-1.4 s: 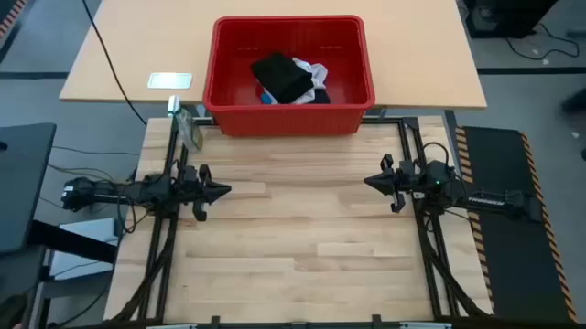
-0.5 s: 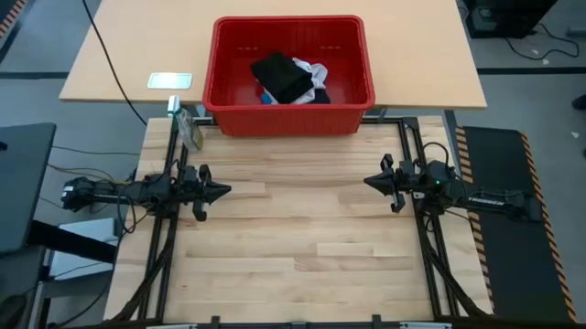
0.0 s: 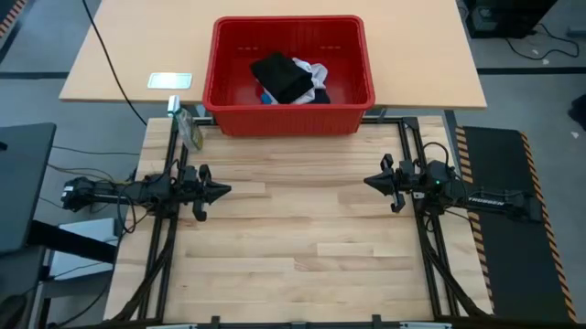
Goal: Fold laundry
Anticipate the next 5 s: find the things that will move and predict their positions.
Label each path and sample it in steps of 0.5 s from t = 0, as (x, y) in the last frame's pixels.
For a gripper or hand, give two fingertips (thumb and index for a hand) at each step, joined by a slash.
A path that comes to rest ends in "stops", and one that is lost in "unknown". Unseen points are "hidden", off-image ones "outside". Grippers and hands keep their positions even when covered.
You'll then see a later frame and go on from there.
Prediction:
black garment: (282, 78) (282, 78) (282, 78) (282, 78) (282, 78) (282, 78) (282, 78) (283, 79) (286, 71) (291, 91) (304, 147)
operator's hand: outside outside outside outside outside outside (261, 307)/(253, 297) (277, 288)/(269, 277) outside outside outside
robot's left gripper: (232, 190)/(232, 191) (232, 190)/(232, 191) (231, 184)/(231, 185) (216, 165)/(216, 165) (233, 144)/(233, 144) (269, 95)/(270, 96) (284, 65)/(292, 72) (292, 79)/(297, 86) (291, 58)/(291, 59) (296, 62)/(296, 63) (314, 108)/(315, 109)
robot's right gripper: (363, 180)/(363, 179) (363, 180)/(363, 179) (363, 180)/(363, 179) (363, 180)/(363, 179) (371, 164)/(370, 164) (370, 144)/(369, 144) (385, 126)/(384, 129) (383, 125)/(383, 126) (377, 130)/(377, 130) (370, 137)/(370, 137) (372, 147)/(371, 144)

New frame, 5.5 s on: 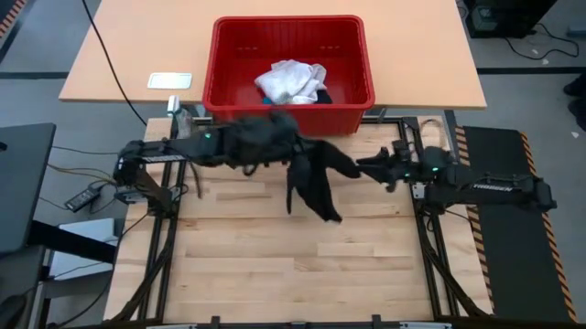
black garment: (316, 174) (284, 214) (280, 232) (288, 240) (286, 233) (281, 241) (290, 238) (299, 234) (306, 232) stops
robot's left gripper: (323, 147)/(324, 148) (293, 202)/(294, 203) (298, 226)/(298, 227) (309, 231)/(309, 232) (294, 211)/(295, 212) (291, 216)/(292, 216) (293, 211)/(294, 211) (288, 222)/(293, 228) (296, 221)/(304, 231) (301, 228)/(309, 238) (307, 230)/(316, 238)
robot's right gripper: (355, 166)/(355, 161) (352, 175)/(353, 173) (335, 227)/(337, 225) (319, 250)/(320, 246) (313, 236)/(314, 230) (314, 242)/(315, 235) (302, 242)/(305, 231) (317, 219)/(317, 219) (329, 210)/(329, 210) (332, 203)/(334, 199) (343, 189)/(348, 180)

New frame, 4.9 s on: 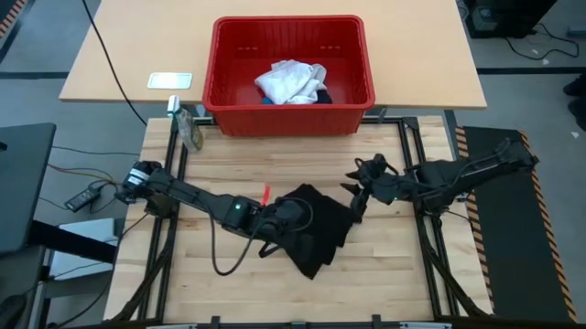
black garment: (309, 229) (308, 229) (308, 228) (308, 226) (305, 220) (302, 213) (299, 209) (299, 211) stops
robot's left gripper: (303, 228)/(312, 236) (313, 240)/(320, 251) (323, 248)/(328, 259) (322, 236)/(328, 244) (289, 227)/(294, 230) (323, 218)/(327, 223) (317, 218)/(321, 222) (312, 226)/(317, 231) (307, 223)/(311, 228) (314, 222)/(318, 227) (298, 227)/(302, 232)
robot's right gripper: (341, 185)/(346, 176) (353, 233)/(355, 224) (348, 244)/(353, 237) (327, 230)/(330, 222) (307, 198)/(310, 194) (312, 195)/(314, 191) (334, 194)/(339, 191) (322, 199)/(324, 197) (328, 209)/(328, 209) (339, 209)/(341, 205) (330, 219)/(331, 217)

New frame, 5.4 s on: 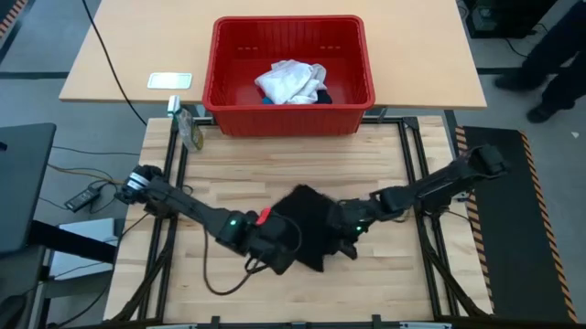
black garment: (305, 227) (302, 234) (298, 242) (295, 247) (291, 242) (287, 236) (286, 233) (288, 237) (287, 242) (284, 250) (287, 250)
robot's left gripper: (278, 239)/(282, 244) (272, 235)/(277, 241) (287, 227)/(292, 232) (283, 219)/(288, 224) (281, 210)/(286, 214) (275, 214)/(276, 215) (277, 213)/(283, 224) (289, 223)/(290, 226) (286, 233)/(286, 233) (279, 233)/(279, 233) (286, 229)/(286, 229)
robot's right gripper: (325, 254)/(325, 253) (286, 225)/(286, 225) (284, 224)/(284, 224) (278, 205)/(278, 204) (275, 196)/(275, 196) (276, 210)/(276, 209) (278, 218)/(278, 218) (278, 218)/(278, 217) (278, 217)/(277, 214) (291, 213)/(291, 210) (338, 208)/(339, 203)

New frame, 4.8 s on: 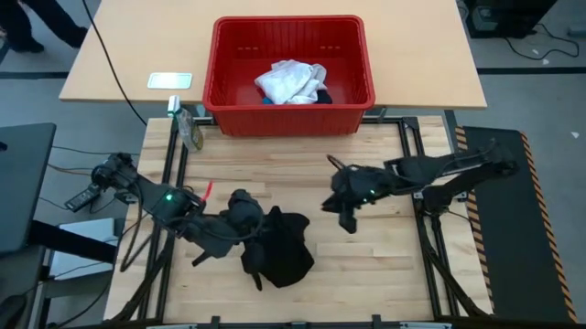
black garment: (279, 249) (299, 252) (302, 251) (299, 244) (298, 242) (306, 239) (321, 232) (337, 226) stops
robot's left gripper: (280, 229)/(280, 229) (293, 231)/(293, 231) (291, 227)/(291, 227) (289, 209)/(289, 209) (293, 216)/(293, 216) (251, 253)/(251, 253) (264, 213)/(264, 213) (312, 204)/(312, 204) (328, 200)/(329, 201) (328, 197)/(331, 203) (319, 189)/(327, 207)
robot's right gripper: (323, 209)/(324, 206) (341, 218)/(341, 215) (358, 224)/(359, 221) (326, 248)/(328, 231) (318, 225)/(319, 220) (368, 186)/(368, 185) (375, 193)/(375, 191) (363, 206)/(360, 191) (332, 209)/(333, 194) (332, 203)/(332, 202) (390, 236)/(390, 236)

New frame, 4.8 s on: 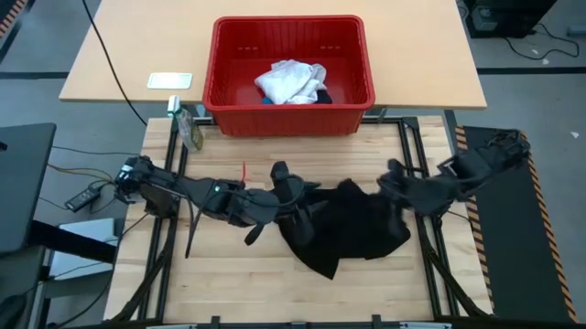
robot's left gripper: (320, 184)/(328, 200) (322, 212)/(327, 229) (317, 205)/(321, 220) (314, 218)/(316, 225) (304, 219)/(304, 219) (289, 224)/(289, 224) (274, 235)/(274, 235) (275, 229)/(275, 229) (277, 224)/(277, 224) (276, 223)/(276, 223) (269, 228)/(269, 228)
robot's right gripper: (366, 205)/(366, 204) (402, 262)/(402, 262) (393, 277)/(393, 276) (392, 274)/(392, 274) (396, 277)/(397, 275) (393, 261)/(395, 255) (413, 290)/(413, 281) (355, 227)/(357, 218) (351, 228)/(351, 220) (355, 233)/(355, 231) (371, 220)/(371, 220)

